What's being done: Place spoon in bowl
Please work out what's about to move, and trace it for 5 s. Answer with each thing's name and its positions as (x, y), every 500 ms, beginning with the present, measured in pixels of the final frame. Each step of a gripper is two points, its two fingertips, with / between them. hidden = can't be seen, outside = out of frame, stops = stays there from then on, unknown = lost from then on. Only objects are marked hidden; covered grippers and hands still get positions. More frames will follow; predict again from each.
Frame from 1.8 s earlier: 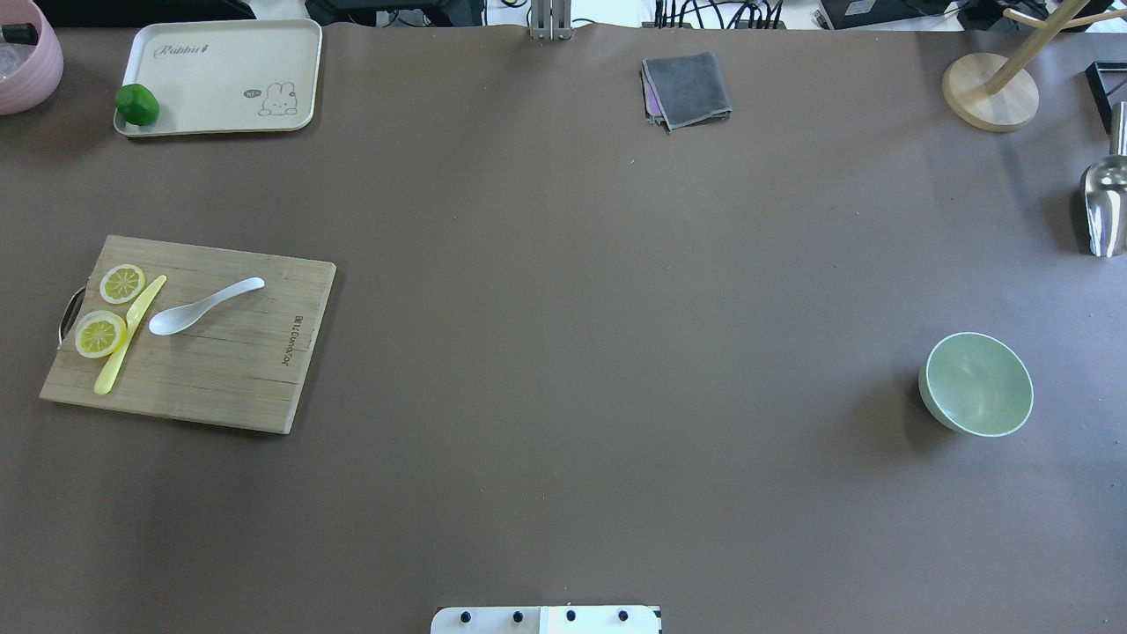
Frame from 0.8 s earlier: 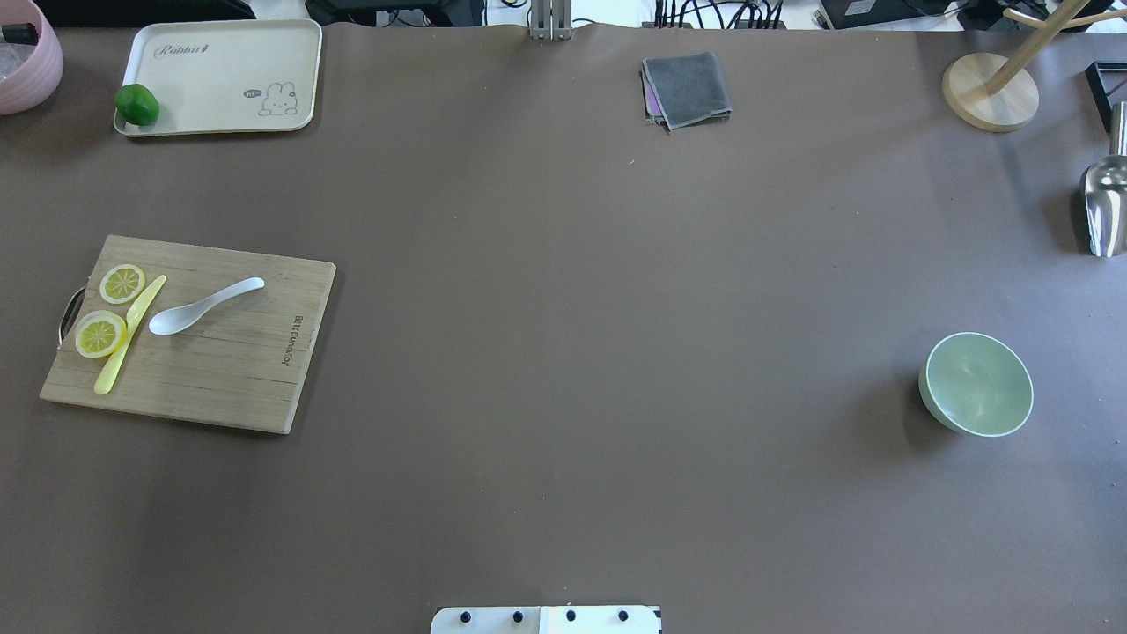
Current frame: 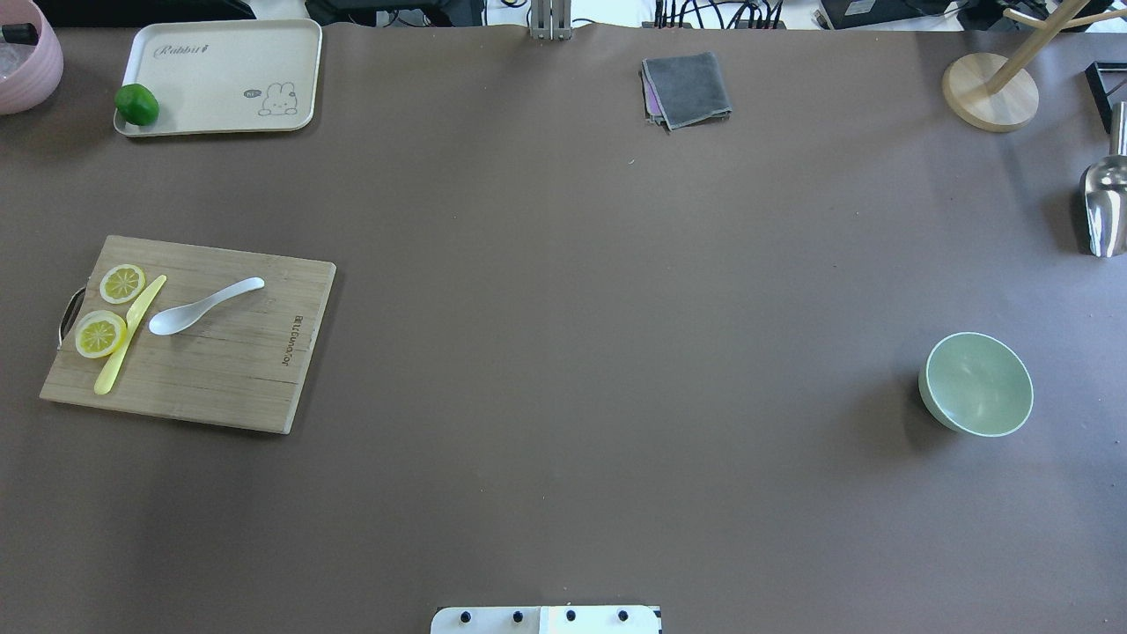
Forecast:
light green bowl: (976, 384) (976, 384) (976, 384) (976, 384) (976, 384) (976, 384) (964, 375) (940, 355) (849, 304) (690, 258) (586, 284)
robot's left gripper: outside outside outside outside outside outside outside outside outside outside/(27, 165) (132, 178)/(177, 210)
robot's right gripper: outside outside (1098, 266)/outside (1056, 299)/(1103, 285) (1034, 338)/(1078, 322) (985, 355)/(1032, 342) (978, 365)/(1011, 355) (981, 363)/(984, 362) (890, 303)/(892, 303) (725, 267)/(728, 268) (631, 294)/(634, 295)

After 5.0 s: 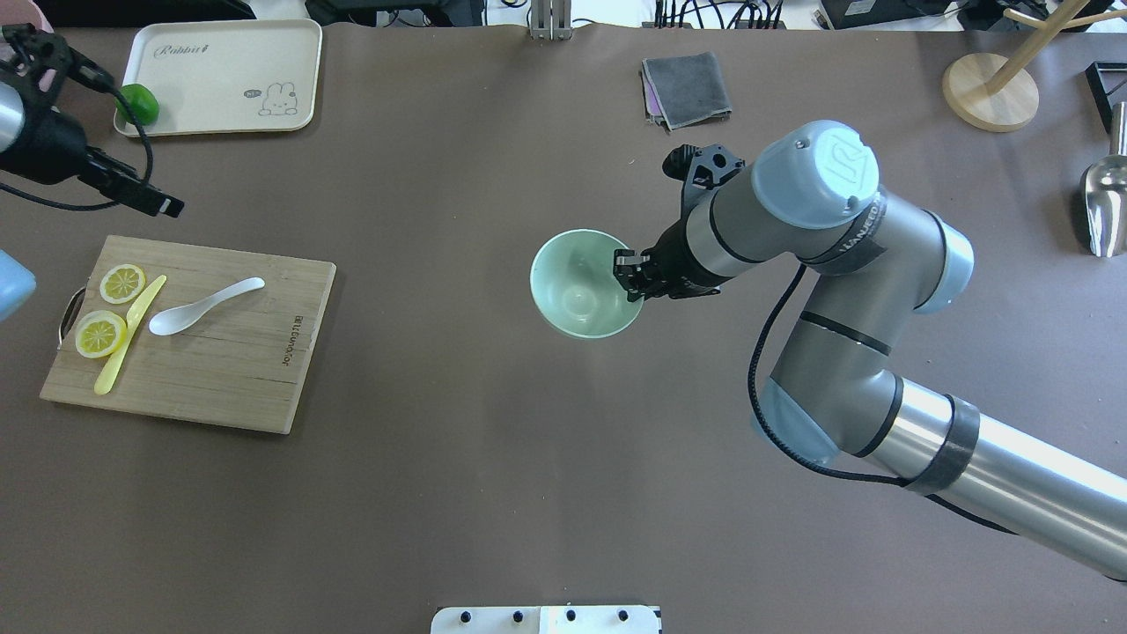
light green bowl: (586, 284) (551, 301) (540, 312) (532, 323) stops
white ceramic spoon: (201, 308) (201, 308) (201, 308) (201, 308) (201, 308) (201, 308) (203, 311) (208, 313) (265, 288) (394, 253) (490, 271)
robot's left gripper: (129, 177)/(175, 209) (194, 208)/(232, 250) (203, 215)/(238, 258) (214, 227)/(248, 269) (207, 246)/(239, 289) (195, 261)/(226, 305) (208, 275)/(234, 317) (228, 295)/(236, 305) (281, 270)/(288, 275) (410, 212)/(420, 213) (513, 255)/(523, 255)
robot's right gripper: (632, 294)/(635, 294) (594, 312)/(597, 312) (585, 334)/(587, 335) (564, 329)/(577, 331) (566, 259)/(622, 274) (603, 216)/(669, 232) (633, 206)/(699, 218) (650, 198)/(715, 209) (710, 202)/(775, 211) (854, 191)/(920, 196) (964, 194)/(1036, 187)

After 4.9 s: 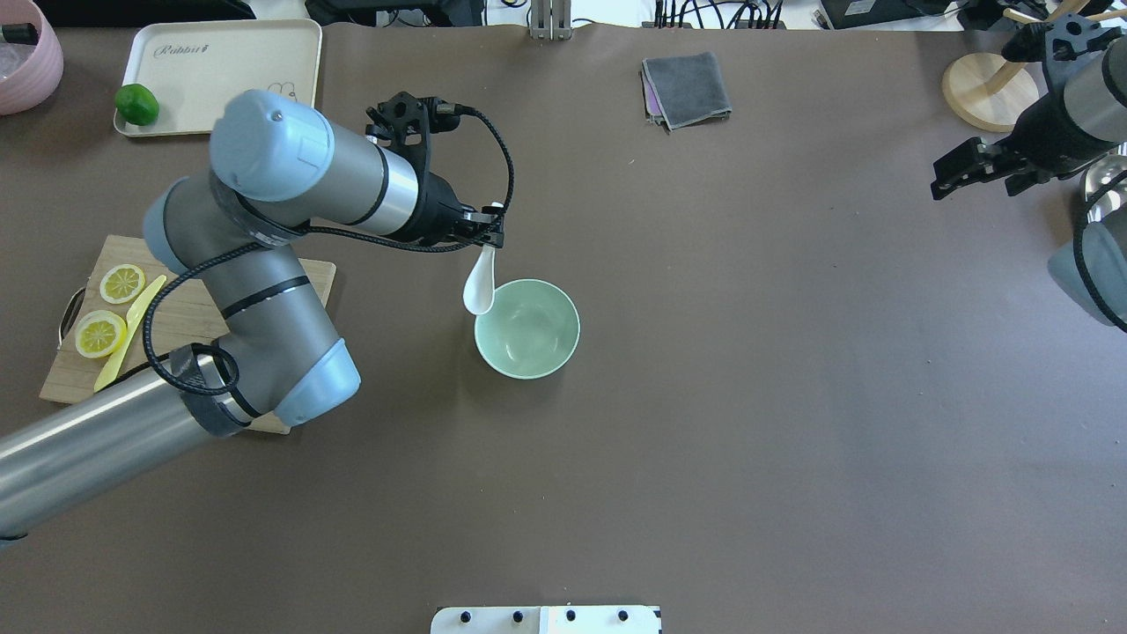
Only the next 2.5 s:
white ceramic spoon: (484, 266) (503, 284) (522, 303) (532, 312) stops
robot's left gripper: (490, 240)/(500, 240) (536, 288)/(548, 288) (478, 266)/(531, 266) (283, 158)/(349, 177) outside/(9, 103) outside
robot's right gripper: (936, 193)/(1005, 189) (1002, 202)/(1075, 193) (1018, 216)/(1092, 209) (1060, 223)/outside outside outside

